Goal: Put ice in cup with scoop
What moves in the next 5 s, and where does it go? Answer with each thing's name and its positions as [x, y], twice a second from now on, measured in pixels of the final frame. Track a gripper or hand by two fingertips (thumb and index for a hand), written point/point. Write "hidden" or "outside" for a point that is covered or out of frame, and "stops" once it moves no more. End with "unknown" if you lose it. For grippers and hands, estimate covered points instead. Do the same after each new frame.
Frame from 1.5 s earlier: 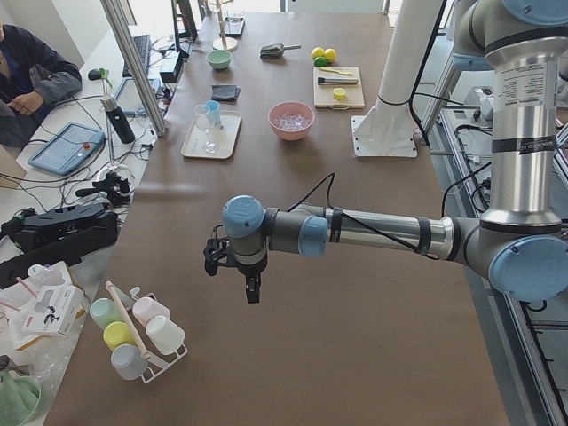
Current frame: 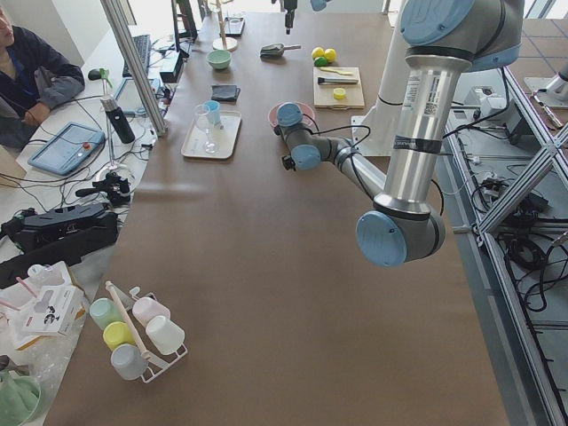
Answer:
metal scoop: [276, 51] [276, 51] [276, 50] [277, 49] [278, 49] [272, 41] [268, 34] [275, 41] [283, 48] [287, 55] [286, 64]
human hand: [29, 113]/[26, 121] [29, 113]/[26, 121] [29, 113]/[26, 121] [29, 113]/[26, 121] [29, 113]/[26, 121] [20, 100]/[15, 107] [11, 87]/[5, 93] [9, 84]/[5, 91] [6, 82]/[5, 88] [4, 80]/[4, 87] outside
robot's left gripper: [294, 169]/[313, 157] [303, 160]/[322, 152] [300, 150]/[320, 144] [299, 146]/[319, 140] [293, 148]/[314, 145] [282, 150]/[302, 149] [275, 148]/[294, 148] [276, 141]/[295, 142] stops
robot's right gripper: [293, 35]/[296, 30] [295, 45]/[298, 38] [294, 53]/[295, 45] [294, 55]/[295, 49] [298, 52]/[298, 51] [296, 44]/[296, 42] [289, 37]/[288, 36] [291, 35]/[288, 34] [291, 33]/[288, 32] [301, 41]/[297, 40] [300, 39]/[296, 38]

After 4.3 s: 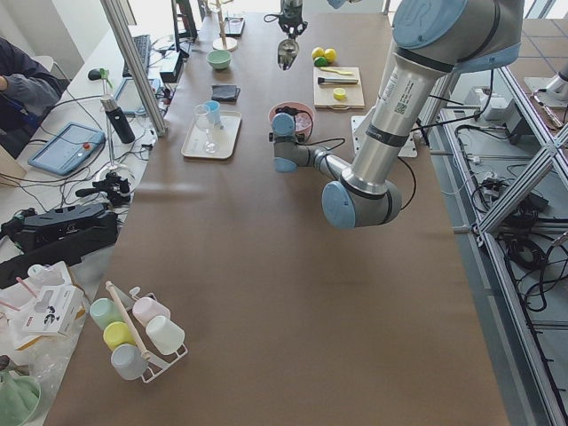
metal scoop: [288, 52] [287, 61] [286, 70] [285, 78] [289, 81] [292, 85] [292, 90] [292, 95] [292, 100] stops
robot's right gripper: [298, 41]/[294, 40] [303, 38]/[298, 38] [293, 45]/[289, 45] [292, 59]/[287, 59] [297, 63]/[292, 63] [299, 64]/[294, 64] [299, 70]/[294, 70] [297, 75]/[292, 75] [298, 80]/[294, 80] [299, 83]/[295, 83] [299, 87]/[295, 87]

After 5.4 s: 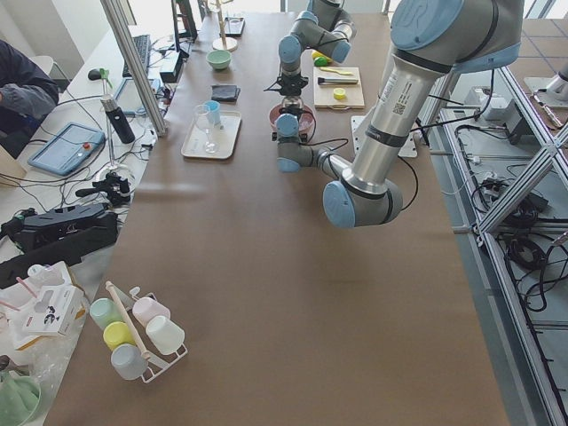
metal scoop: [292, 106] [292, 102] [290, 104] [288, 106] [288, 104] [290, 100] [291, 92] [280, 88] [269, 84] [256, 81] [241, 78]
robot's right gripper: [298, 90]/[294, 90] [299, 89]/[295, 88] [297, 93]/[293, 92] [295, 98]/[291, 97] [295, 98]/[291, 97] [298, 93]/[294, 92] [301, 89]/[297, 87] [301, 87]/[297, 85] [292, 83]/[289, 81] [278, 76]/[276, 74] [263, 73]/[262, 70]

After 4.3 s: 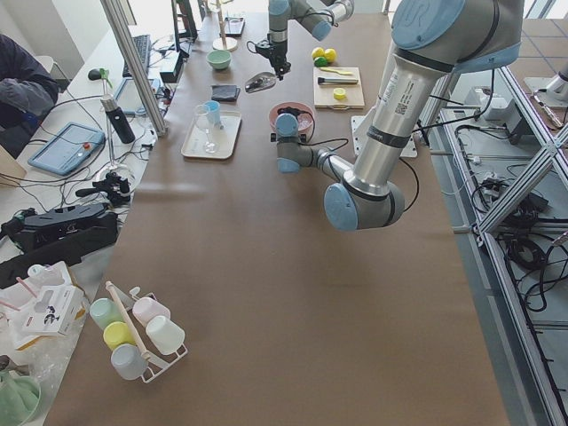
metal scoop: [262, 82] [246, 79] [234, 79] [227, 83] [225, 83] [224, 84] [222, 81] [221, 74] [223, 57] [239, 51] [255, 44]
robot's right gripper: [284, 79]/[281, 77] [269, 74]/[267, 71] [256, 73]/[254, 71] [250, 75]/[248, 73] [249, 75]/[248, 72] [247, 70]/[245, 68] [246, 68]/[244, 66] [241, 61]/[239, 59] [246, 44]/[244, 42] [270, 34]/[268, 31] [285, 35]/[284, 32]

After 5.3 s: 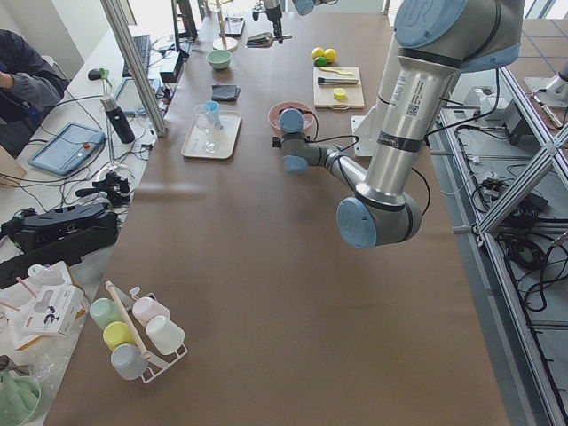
metal scoop: [264, 40] [268, 50] [272, 61] [276, 71] stops
robot's left gripper: [280, 147]/[301, 147] [283, 149]/[304, 149] [284, 150]/[304, 149] [284, 150]/[304, 150] [284, 150]/[304, 150] [284, 149]/[304, 149] [282, 150]/[303, 150] [277, 163]/[299, 161] [257, 210]/[280, 201] [253, 262]/[270, 240] [263, 296]/[274, 267]
robot's right gripper: [286, 44]/[286, 42] [293, 65]/[293, 63] [296, 71]/[296, 68] [294, 73]/[295, 68] [287, 65]/[288, 56] [275, 36]/[276, 28] [277, 1]/outside outside outside [293, 3]/outside [292, 4]/outside

